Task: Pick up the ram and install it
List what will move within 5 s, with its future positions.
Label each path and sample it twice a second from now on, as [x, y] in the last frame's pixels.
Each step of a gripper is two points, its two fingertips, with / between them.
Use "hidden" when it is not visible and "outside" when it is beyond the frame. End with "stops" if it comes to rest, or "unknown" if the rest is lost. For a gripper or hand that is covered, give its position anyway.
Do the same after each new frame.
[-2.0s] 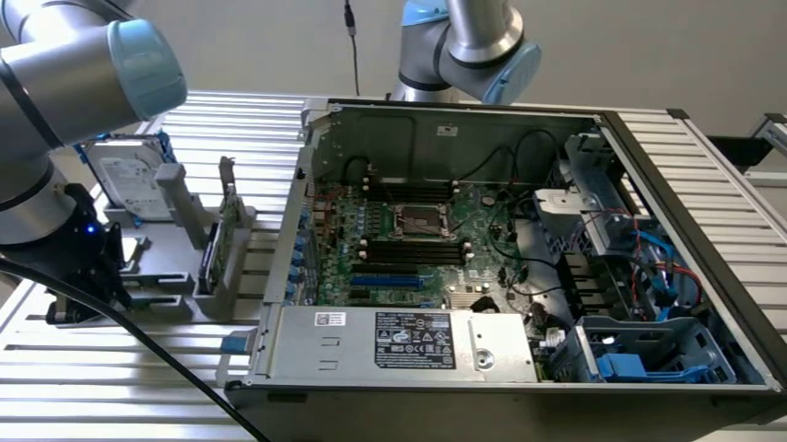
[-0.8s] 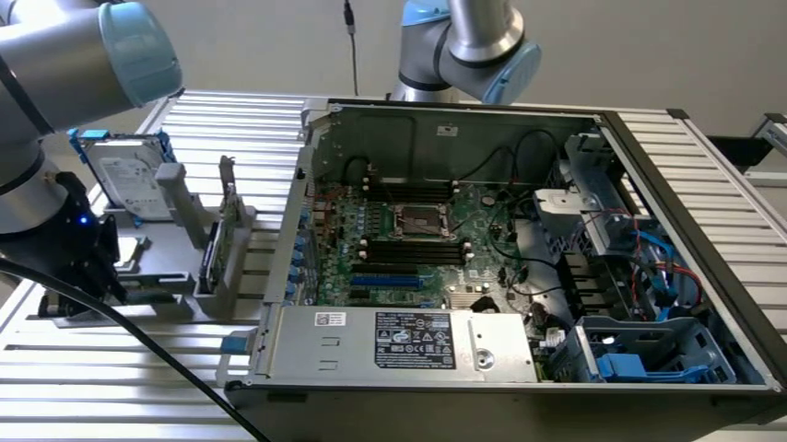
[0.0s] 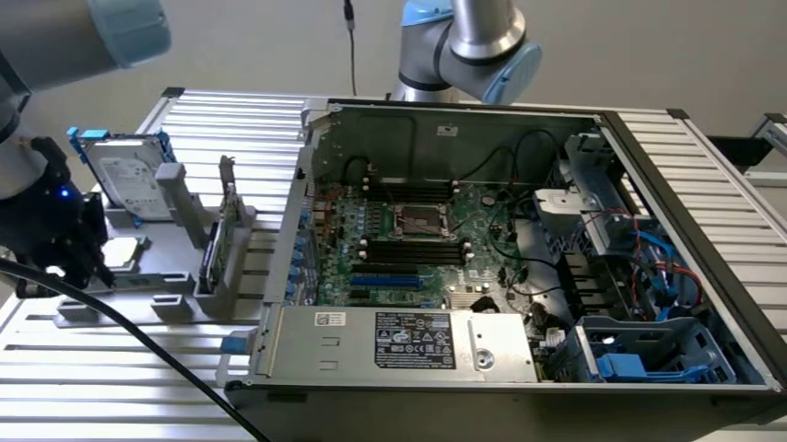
green RAM stick: [102, 284] [95, 273] [99, 259] [108, 246] [119, 232] [132, 218] [144, 204] [157, 191] [175, 182] [196, 176] [223, 174]
gripper: [104, 283]/[103, 286] [97, 271]/[96, 275] [97, 259]/[96, 262] [106, 246]/[105, 249] [118, 231]/[117, 235] [132, 216]/[130, 219] [146, 201]/[145, 204] [162, 187]/[161, 190] [179, 176]/[178, 180] [201, 172]/[200, 175] [228, 170]/[227, 174]

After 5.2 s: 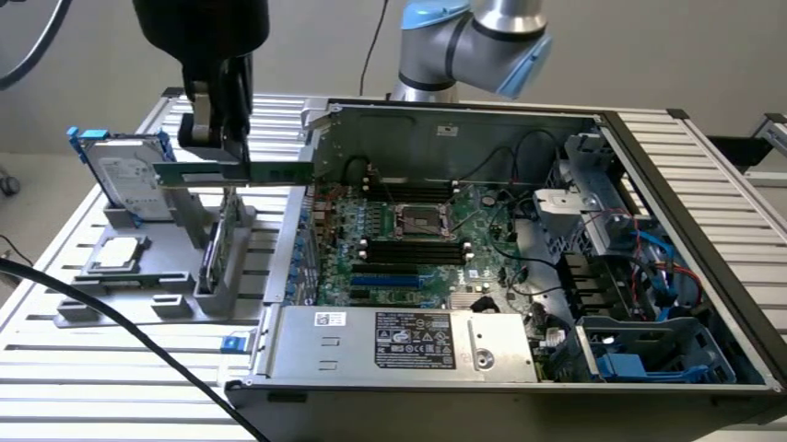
green RAM stick: [234, 173] [260, 170] [285, 164] [308, 161] [331, 157] [355, 158] [376, 163] [395, 169] [405, 176] [412, 182] [414, 185]
gripper: [239, 169]/[238, 172] [264, 165]/[263, 168] [288, 160]/[287, 163] [311, 156]/[310, 159] [333, 152]/[333, 155] [357, 153]/[357, 156] [379, 158]/[379, 160] [397, 165]/[397, 168] [408, 171]/[409, 174] [414, 178]/[414, 181] [416, 182]/[416, 185]

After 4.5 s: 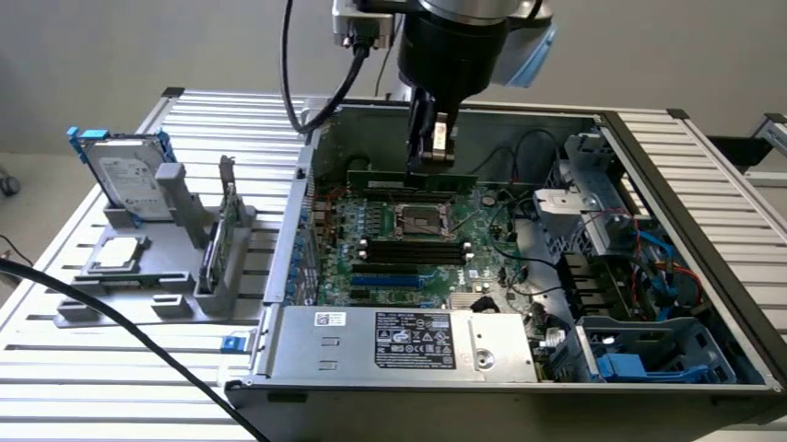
green RAM stick: [412, 182] [414, 185] [417, 188] [420, 189] [423, 190] stops
gripper: [414, 178]/[414, 181] [416, 182]/[416, 185] [417, 185]/[417, 187] [421, 188]/[421, 190] [425, 188]/[425, 191] stops

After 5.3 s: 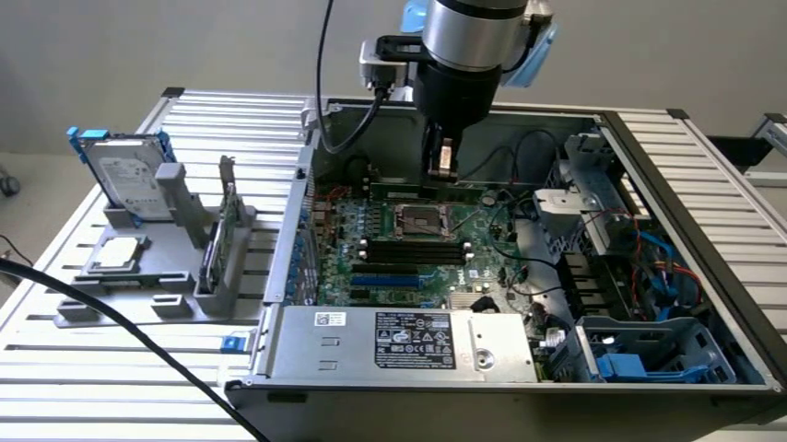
green RAM stick: [427, 194] [427, 194] [426, 197] [425, 201] [424, 207] [424, 214] [422, 219] [421, 225] [420, 229] [419, 235] [419, 240]
gripper: [427, 191]/[427, 194] [427, 191]/[427, 194] [426, 193]/[427, 196] [426, 199]/[426, 201] [425, 205]/[425, 207] [424, 210]/[424, 213] [423, 216]/[423, 218] [422, 221]/[422, 224] [421, 227]/[421, 229] [421, 232]/[421, 235] [420, 238]/[420, 241]

